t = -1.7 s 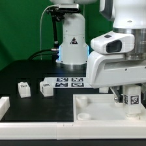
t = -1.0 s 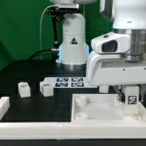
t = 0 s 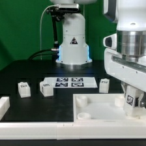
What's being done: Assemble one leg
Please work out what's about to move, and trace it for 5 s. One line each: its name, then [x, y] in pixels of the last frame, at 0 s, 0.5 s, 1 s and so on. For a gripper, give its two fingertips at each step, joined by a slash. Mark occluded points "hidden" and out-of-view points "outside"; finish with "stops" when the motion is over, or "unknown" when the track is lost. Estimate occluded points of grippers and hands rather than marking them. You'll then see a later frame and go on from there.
robot gripper: [126, 98]/[139, 107] [120, 97]/[143, 105] [117, 97]/[145, 101] [122, 99]/[143, 99] [123, 99]/[142, 99] [124, 98]/[142, 103] [128, 96]/[141, 105] [124, 96]/[145, 104] [120, 99]/[145, 101] [122, 100]/[145, 100] [126, 100]/[145, 100]

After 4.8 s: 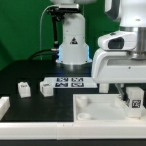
robot gripper: [125, 101]/[145, 100] [125, 99]/[145, 100] [127, 96]/[143, 104] [125, 96]/[144, 105] [122, 96]/[145, 106] [122, 98]/[145, 104] [123, 100]/[145, 101] [125, 102]/[145, 100] [125, 100]/[143, 103] [124, 97]/[143, 105] [122, 96]/[143, 106]

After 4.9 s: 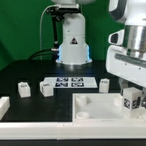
white tagged table leg: [132, 103] [132, 103] [132, 103] [132, 103] [131, 103] [126, 103] [125, 103] [127, 103] [128, 103] stops
white square tabletop: [109, 109] [109, 109] [109, 109] [109, 109] [109, 109] [102, 109] [101, 108] [102, 108] [104, 108] stops
robot gripper: [124, 96]/[142, 107] [116, 97]/[145, 104] [112, 98]/[145, 99] [113, 98]/[145, 96] [114, 98]/[142, 96] [118, 98]/[136, 96] [116, 96]/[137, 98] [118, 94]/[137, 100] [117, 92]/[142, 104] [116, 94]/[143, 102] [114, 96]/[142, 99]

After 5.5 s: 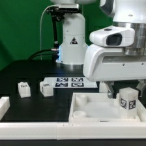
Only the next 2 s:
white tagged table leg: [128, 103] [125, 103] [126, 103] [121, 102] [116, 102]
white square tabletop: [104, 109] [101, 108] [102, 107] [99, 107] [95, 107]
robot gripper: [113, 99]/[140, 96] [117, 98]/[136, 97] [116, 96]/[138, 99] [111, 93]/[134, 101] [105, 91]/[128, 103]

